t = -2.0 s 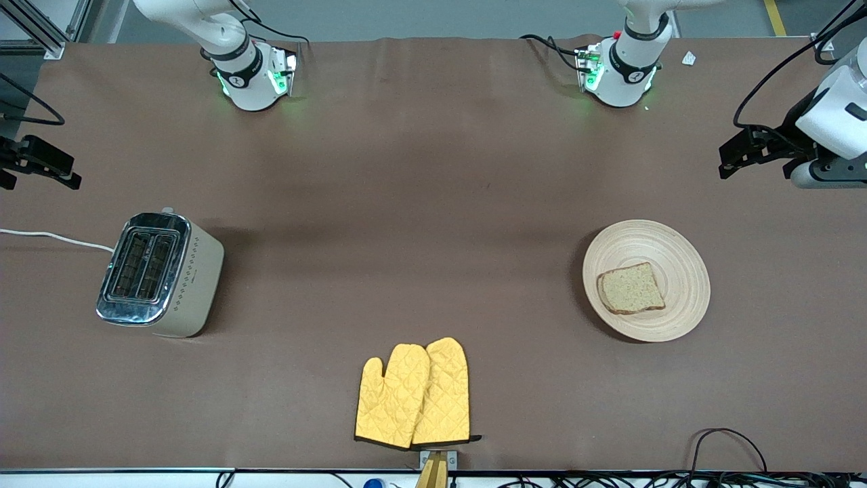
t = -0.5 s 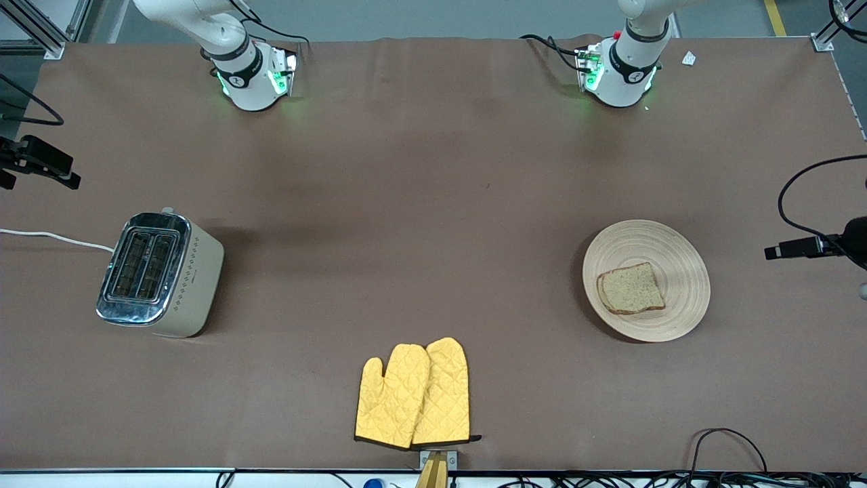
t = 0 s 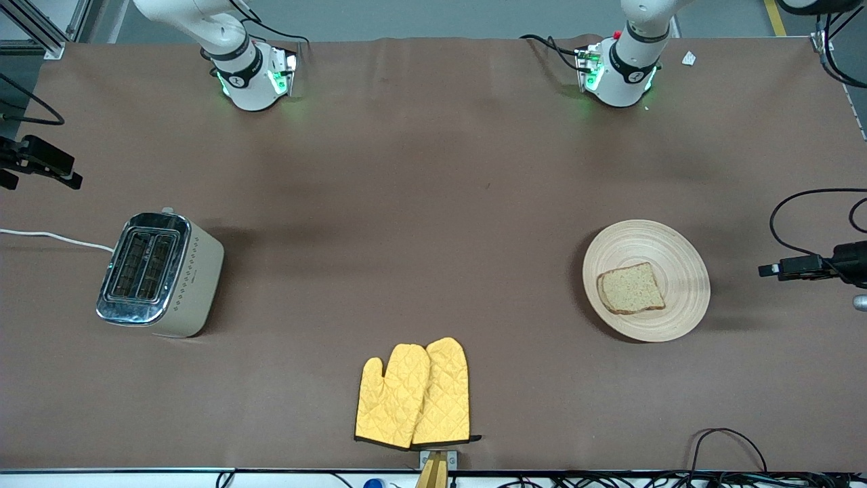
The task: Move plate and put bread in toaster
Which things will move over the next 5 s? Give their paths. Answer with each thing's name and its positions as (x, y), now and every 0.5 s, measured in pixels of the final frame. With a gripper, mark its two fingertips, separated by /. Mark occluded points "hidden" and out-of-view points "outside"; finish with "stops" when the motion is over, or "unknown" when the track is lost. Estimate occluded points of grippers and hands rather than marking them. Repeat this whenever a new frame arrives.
slice of bread: (631, 289) (631, 289) (631, 289) (631, 289) (631, 289) (630, 289) (630, 288) (630, 287) (629, 286) (622, 291) (614, 295)
robot's left gripper: (762, 272)/(780, 277) (739, 282)/(748, 293) (719, 290)/(724, 302) (709, 294)/(713, 304) (700, 293)/(703, 301) (697, 292)/(699, 297) (696, 289)/(697, 294) (696, 288)/(697, 291) (696, 288)/(697, 290) (697, 289)/(697, 290) (689, 298)/(689, 300)

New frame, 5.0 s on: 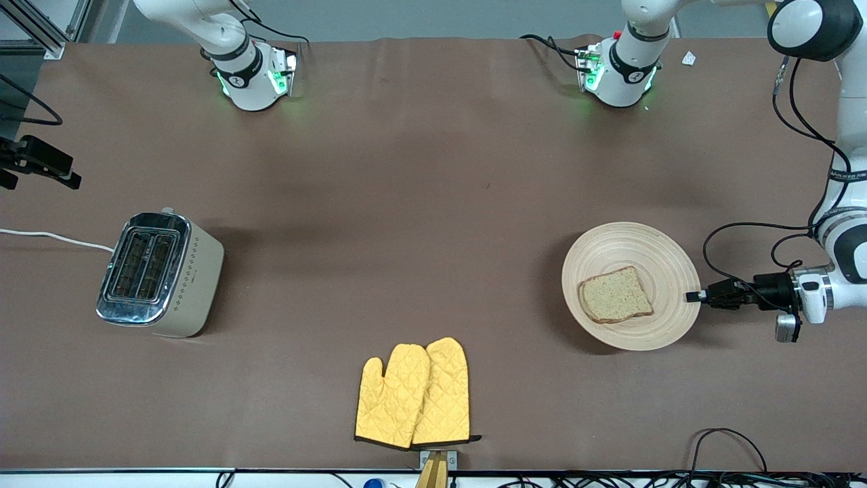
round wooden plate: (631, 286) (587, 285) (536, 281) (481, 275) (436, 263) (427, 252) stops
slice of bread: (615, 296) (571, 294) (521, 290) (466, 285) (423, 274) (413, 262) stops
robot's left gripper: (689, 298)/(689, 299) (652, 298)/(653, 300) (591, 302)/(591, 303) (536, 288)/(537, 289) (488, 274)/(489, 275) (476, 265)/(477, 266) (477, 265)/(479, 266) (478, 266)/(487, 272) (502, 296)/(517, 300) (566, 321)/(583, 324) (624, 331)/(645, 336)
robot's right gripper: (18, 184)/(77, 184) (17, 184)/(77, 184) (17, 184)/(77, 184) (17, 184)/(76, 184) (21, 180)/(79, 180) (22, 177)/(80, 177) (22, 177)/(80, 177) (26, 176)/(83, 176) (97, 181)/(142, 174) (236, 229)/(277, 227) (295, 260)/(332, 261)

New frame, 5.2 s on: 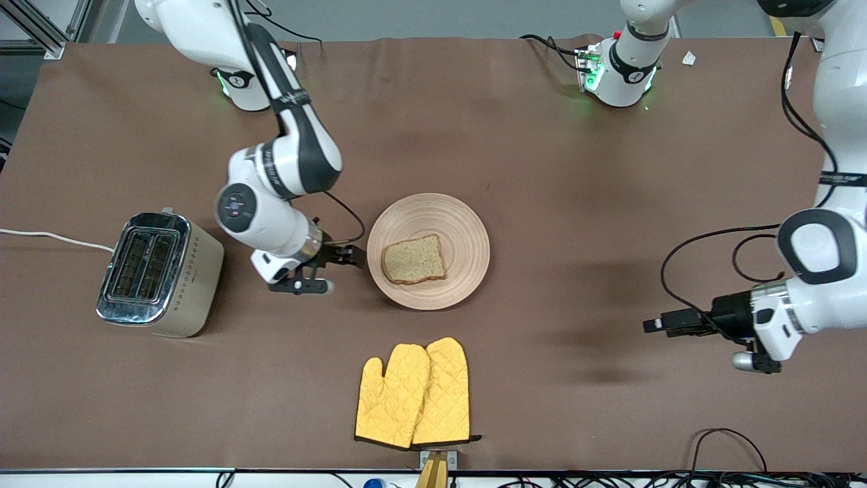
slice of bread: (415, 260) (415, 260) (415, 260) (415, 260) (415, 260) (417, 260) (418, 260) (414, 259) (378, 252) (313, 243) (232, 240)
robot's left gripper: (645, 329)/(666, 333) (684, 315)/(713, 315) (715, 277)/(759, 276) (730, 242)/(783, 239) (732, 196)/(793, 191) (728, 176)/(786, 170) (719, 174)/(777, 169) (719, 174)/(777, 170) (724, 175)/(781, 170) stops
robot's right gripper: (324, 264)/(359, 264) (360, 263)/(388, 264) (368, 262)/(391, 265) (375, 258)/(396, 261) (378, 257)/(396, 260) (384, 257)/(394, 258) (389, 257)/(391, 257) (391, 254)/(391, 254) (354, 235)/(355, 235) (294, 228)/(295, 228) (223, 225)/(224, 225)

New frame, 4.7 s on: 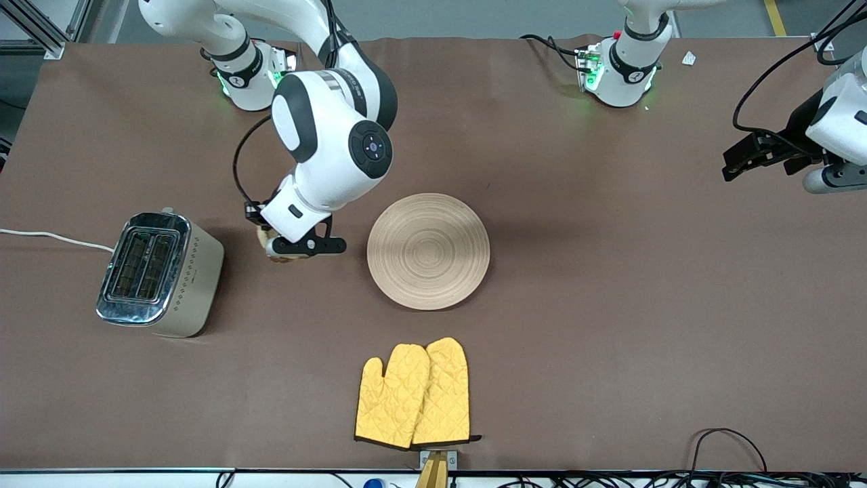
slice of bread: (282, 240) (199, 240) hidden hidden hidden hidden (133, 255) (140, 254) (142, 255) (144, 256) (139, 264)
robot's right gripper: (262, 225)/(263, 225) (184, 221)/(185, 221) (111, 237)/(112, 237) (80, 246)/(81, 246) (89, 249)/(90, 249) (97, 252)/(98, 252) (108, 253)/(109, 253) (118, 255)/(119, 255) (123, 256)/(124, 256) (123, 260)/(123, 260) (116, 271)/(117, 271)

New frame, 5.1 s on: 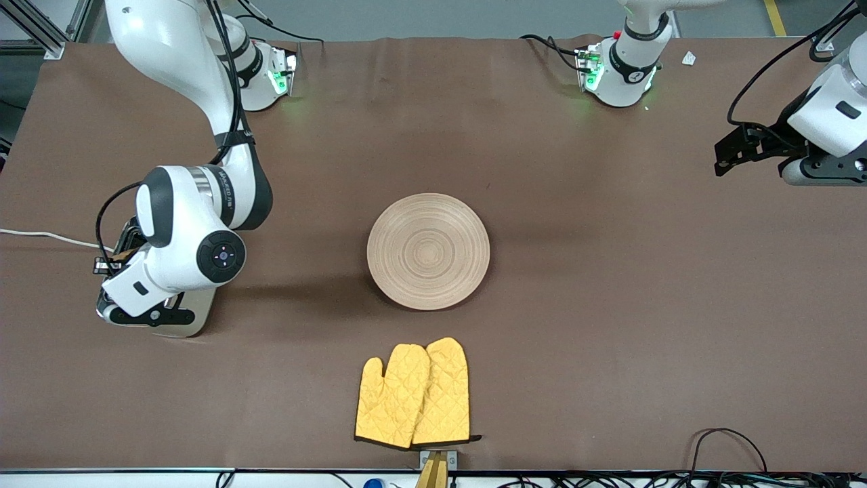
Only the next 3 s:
robot's right gripper: (116, 272)/(116, 273) (110, 275)/(115, 275) (98, 273)/(135, 276) (93, 273)/(149, 279) (79, 236)/(138, 250) (51, 198)/(102, 207) (43, 178)/(97, 186)

